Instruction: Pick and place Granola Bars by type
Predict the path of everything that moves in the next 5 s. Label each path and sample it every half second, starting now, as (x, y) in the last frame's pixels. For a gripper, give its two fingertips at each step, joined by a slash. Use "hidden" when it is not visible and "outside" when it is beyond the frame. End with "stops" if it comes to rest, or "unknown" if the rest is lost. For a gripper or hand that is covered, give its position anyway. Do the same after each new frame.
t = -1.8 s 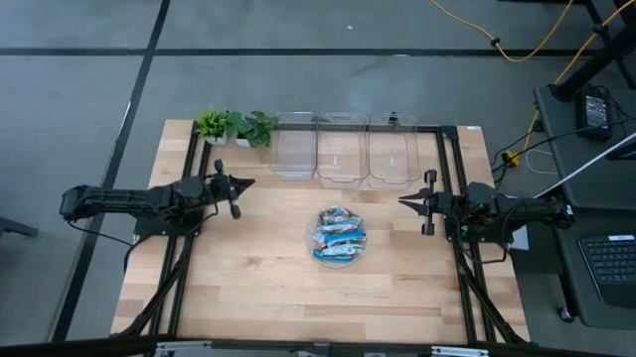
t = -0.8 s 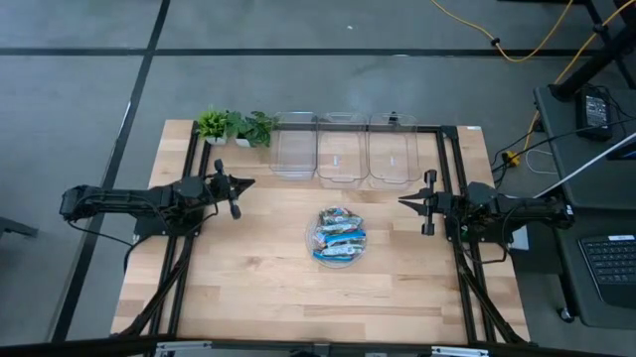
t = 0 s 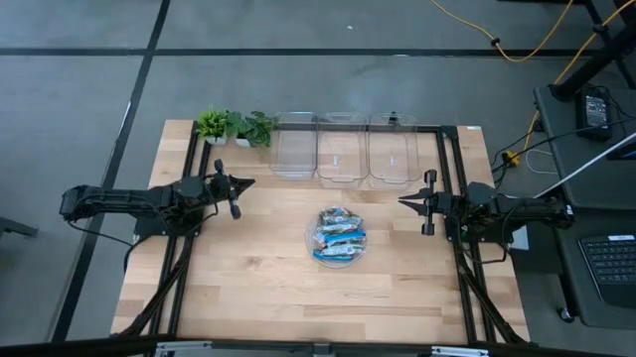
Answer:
robot's right gripper: (398, 201)/(399, 198) (398, 201)/(399, 198) (398, 201)/(399, 198) (398, 201)/(399, 198) (399, 200)/(399, 198) (396, 203)/(396, 194) (367, 210)/(367, 194) (359, 218)/(359, 203) (366, 221)/(365, 206) (363, 224)/(362, 209) (361, 220)/(361, 213)

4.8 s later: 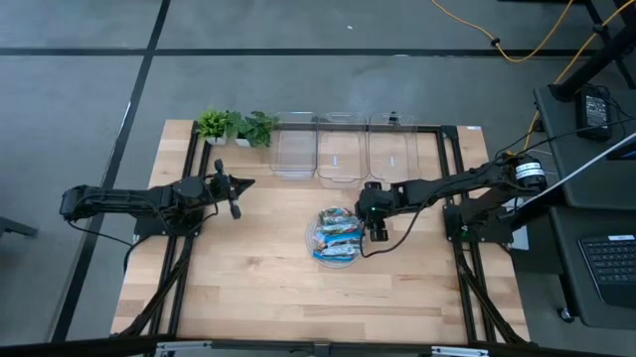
silver and blue granola bar: (341, 220) (341, 220) (340, 217) (336, 209) (334, 205) (339, 190) (368, 137) (384, 120) (393, 137) (392, 145) (392, 149)
robot's right gripper: (362, 222)/(361, 211) (361, 217)/(361, 216) (364, 212)/(364, 211) (356, 205)/(356, 204) (355, 203)/(355, 203) (357, 197)/(357, 196) (396, 137)/(396, 137) (408, 128)/(408, 128) (411, 147)/(411, 147) (407, 154)/(407, 154) (405, 156)/(406, 156)

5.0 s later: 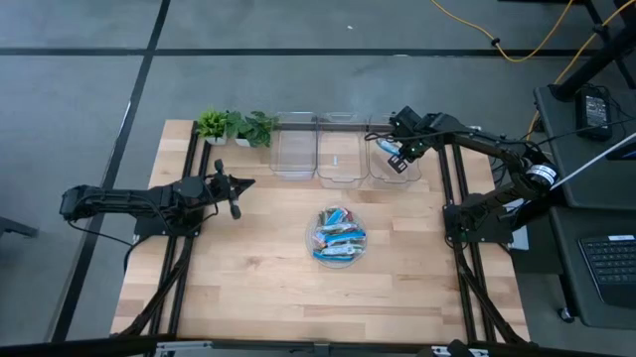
robot's right gripper: (405, 156)/(406, 156) (402, 157)/(407, 153) (390, 146)/(395, 141) (372, 170)/(374, 163) (367, 214)/(365, 206) (356, 234)/(351, 215) (345, 242)/(341, 223) (348, 225)/(347, 209) (357, 229)/(355, 217) (356, 229)/(355, 220) (355, 231)/(354, 222)

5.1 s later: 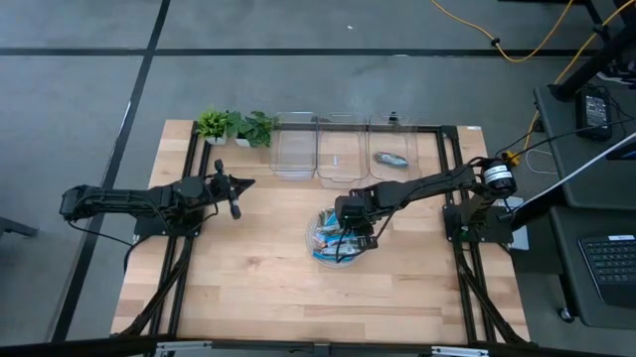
silver and brown granola bar: (339, 228) (339, 228) (339, 221) (343, 207) (362, 180) (388, 123) (397, 129) (400, 138) (399, 144) stops
robot's right gripper: (355, 230)/(354, 223) (355, 227)/(355, 226) (359, 224)/(359, 223) (363, 213)/(363, 212) (383, 187)/(383, 186) (408, 140)/(409, 140) (417, 142)/(418, 142) (417, 151)/(418, 150) (413, 154)/(413, 154) stops

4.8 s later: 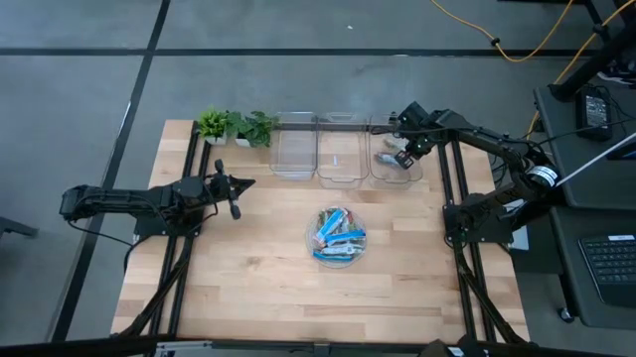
robot's right gripper: (413, 153)/(414, 152) (405, 150)/(409, 147) (389, 152)/(392, 148) (374, 182)/(375, 176) (374, 221)/(373, 214) (370, 239)/(368, 232) (364, 248)/(359, 236) (358, 241)/(353, 225) (356, 242)/(351, 229) (354, 239)/(352, 231) (354, 235)/(354, 234)

